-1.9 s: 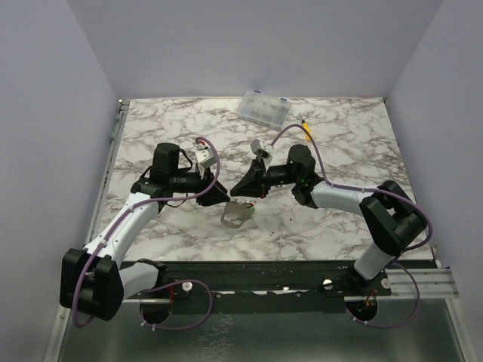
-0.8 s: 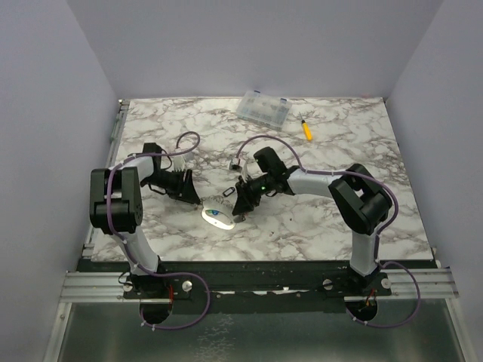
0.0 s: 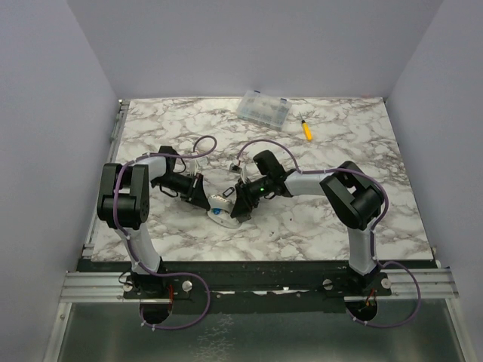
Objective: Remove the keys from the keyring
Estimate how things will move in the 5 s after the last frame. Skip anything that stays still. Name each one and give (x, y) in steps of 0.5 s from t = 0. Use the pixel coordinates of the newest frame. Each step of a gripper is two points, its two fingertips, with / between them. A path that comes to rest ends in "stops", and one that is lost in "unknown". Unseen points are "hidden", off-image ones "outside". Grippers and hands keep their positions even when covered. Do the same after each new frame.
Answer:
metal keyring plate with tagged keys: (225, 211) (232, 209) (231, 207) (235, 209) (235, 191) (239, 188) (246, 192) (248, 195) (250, 197) (250, 199) (251, 200)
key with green tag: hidden hidden hidden (221, 207) hidden (224, 187) (230, 189) hidden hidden hidden hidden
robot's left gripper: (210, 207)/(211, 207) (216, 203)/(218, 203) (218, 204)/(218, 204) (216, 202)/(216, 202) (199, 193)/(200, 190) (165, 162)/(186, 165) (181, 168)/(196, 192) (215, 175)/(223, 197) (239, 182)/(244, 201) (235, 191)/(236, 193) (229, 188)/(230, 190)
robot's right gripper: (231, 216)/(233, 213) (231, 217)/(232, 215) (226, 216)/(227, 213) (222, 221)/(222, 220) (222, 207)/(221, 206) (229, 205)/(228, 203) (241, 211)/(239, 209) (242, 215)/(240, 213) (244, 216)/(242, 215) (245, 218)/(243, 216) (250, 217)/(249, 216)

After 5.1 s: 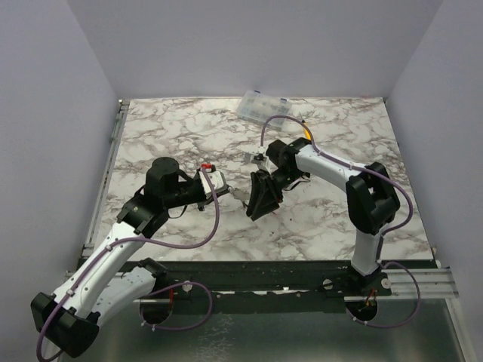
metal keyring plate with tagged keys: (251, 201) (245, 207) (232, 207) (241, 207) (240, 186) (239, 189) (246, 190) (243, 198) (235, 199) (234, 215) (229, 212)
robot's left gripper: (229, 187)/(230, 189) (229, 187)/(230, 189) (228, 187)/(229, 189) (230, 187)/(230, 189) (234, 175)/(235, 177) (237, 173)/(238, 175) (239, 170)/(240, 172) (236, 173)/(237, 175) (228, 187)/(228, 190) stops
robot's right gripper: (252, 217)/(247, 214) (256, 208)/(247, 205) (260, 193)/(257, 184) (261, 182)/(261, 160) (251, 186)/(251, 165) (244, 190)/(240, 170) (241, 188)/(237, 178) (240, 186)/(238, 182) (242, 189)/(236, 176) (241, 202)/(235, 188) (236, 196)/(230, 183)

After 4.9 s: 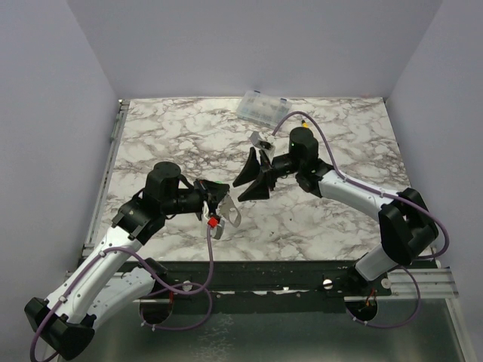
metal keyring plate with tagged keys: (229, 212) (232, 211) (233, 211) (236, 212) (237, 210) (231, 205) (233, 208) (232, 206) (230, 203) stops
key with green tag: (219, 184) (220, 182) (220, 181) (220, 181) (220, 182) (217, 183) hidden (215, 181) (210, 174) (208, 172) (211, 176)
robot's left gripper: (230, 188)/(229, 190) (231, 187)/(230, 189) (231, 185)/(230, 187) (231, 185)/(231, 187) (232, 186)/(231, 188) (227, 186)/(226, 188) (228, 183)/(227, 185) (226, 183)/(225, 185) (220, 175)/(220, 177) stops
robot's right gripper: (238, 199)/(233, 186) (234, 197)/(228, 187) (232, 202)/(229, 197) (231, 200)/(229, 197) (229, 197)/(229, 196) (228, 191)/(228, 191) (229, 192)/(228, 191) (228, 188)/(228, 188) (225, 178)/(225, 178) stops

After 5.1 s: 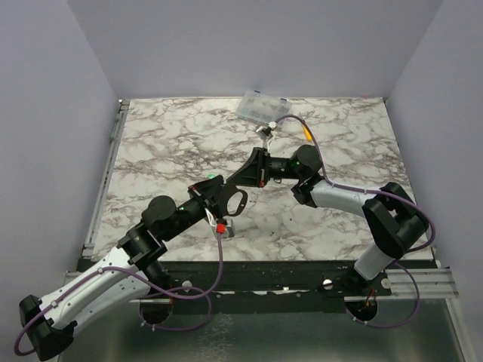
metal keyring plate with tagged keys: (232, 201) (235, 205) (235, 205) (235, 201) (234, 200) (234, 201) (234, 203) (232, 210) (232, 218) (233, 224) (234, 224)
key with green tag: (212, 177) hidden hidden (214, 181) (213, 178) (216, 178) (217, 183) (217, 193) (218, 197) stops
robot's left gripper: (224, 178)/(224, 180) (225, 184)/(227, 190) (224, 188)/(225, 190) (222, 184)/(222, 185) (221, 182)/(220, 182) (224, 184)/(224, 184) (224, 187)/(224, 187) (223, 201)/(222, 202) (223, 202)/(223, 202) (226, 205)/(226, 205) (227, 205)/(227, 205)
robot's right gripper: (227, 179)/(227, 179) (229, 187)/(229, 186) (229, 185)/(229, 185) (229, 178)/(229, 178) (227, 175)/(227, 175) (227, 175)/(227, 175) (225, 177)/(226, 177) (225, 172)/(225, 172) (233, 194)/(233, 186) (238, 207)/(233, 195) (232, 217)/(228, 207)

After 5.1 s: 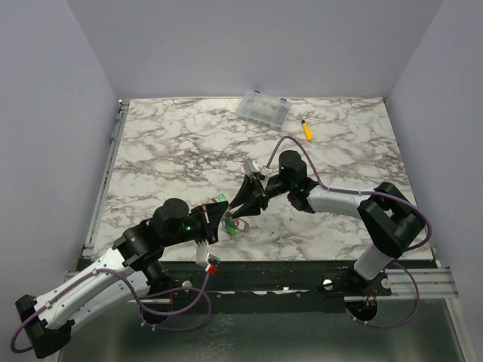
metal keyring plate with tagged keys: (234, 224) (233, 223) (235, 225) (235, 225) (236, 223) (238, 220) (240, 217) (244, 205) (245, 197) (238, 204) (243, 207)
robot's left gripper: (227, 205)/(227, 205) (226, 204)/(226, 205) (223, 208)/(223, 208) (224, 209)/(223, 210) (230, 203)/(229, 203) (226, 199)/(225, 200) (231, 192)/(231, 193) (239, 188)/(239, 189) (243, 184)/(243, 185) (242, 190)/(242, 191) (243, 193)/(243, 194)
robot's right gripper: (232, 216)/(228, 208) (230, 212)/(230, 211) (231, 209)/(231, 208) (231, 208)/(231, 208) (229, 212)/(229, 212) (242, 195)/(238, 182) (251, 186)/(250, 177) (260, 182)/(260, 174) (262, 184)/(260, 173) (259, 182)/(255, 169) (250, 198)/(244, 186)

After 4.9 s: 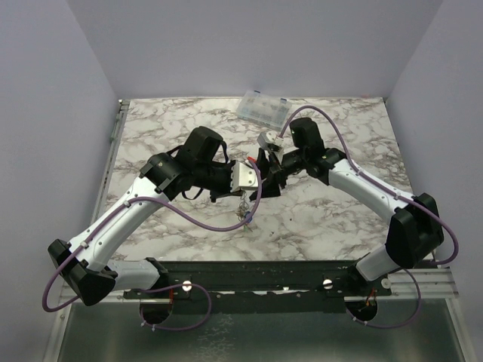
metal keyring plate with tagged keys: (243, 207) (243, 207) (242, 207) (241, 202) (242, 198) (243, 201) (244, 203) (254, 202) (260, 196) stops
key with green tag: hidden hidden hidden hidden hidden hidden hidden hidden (196, 181) (177, 188) (178, 187)
robot's left gripper: (243, 192)/(243, 194) (243, 193)/(243, 194) (240, 191)/(240, 192) (231, 189)/(231, 190) (238, 184)/(238, 185) (240, 185)/(240, 186) (235, 176)/(235, 177) (228, 174)/(229, 175) (191, 178)/(192, 179) (178, 184)/(184, 185) (190, 166)/(205, 175)
robot's right gripper: (251, 197)/(245, 185) (247, 201)/(242, 191) (244, 196)/(243, 196) (245, 182)/(245, 182) (245, 176)/(245, 175) (242, 183)/(242, 182) (249, 184)/(249, 184) (254, 181)/(254, 181) (263, 174)/(263, 174) stops

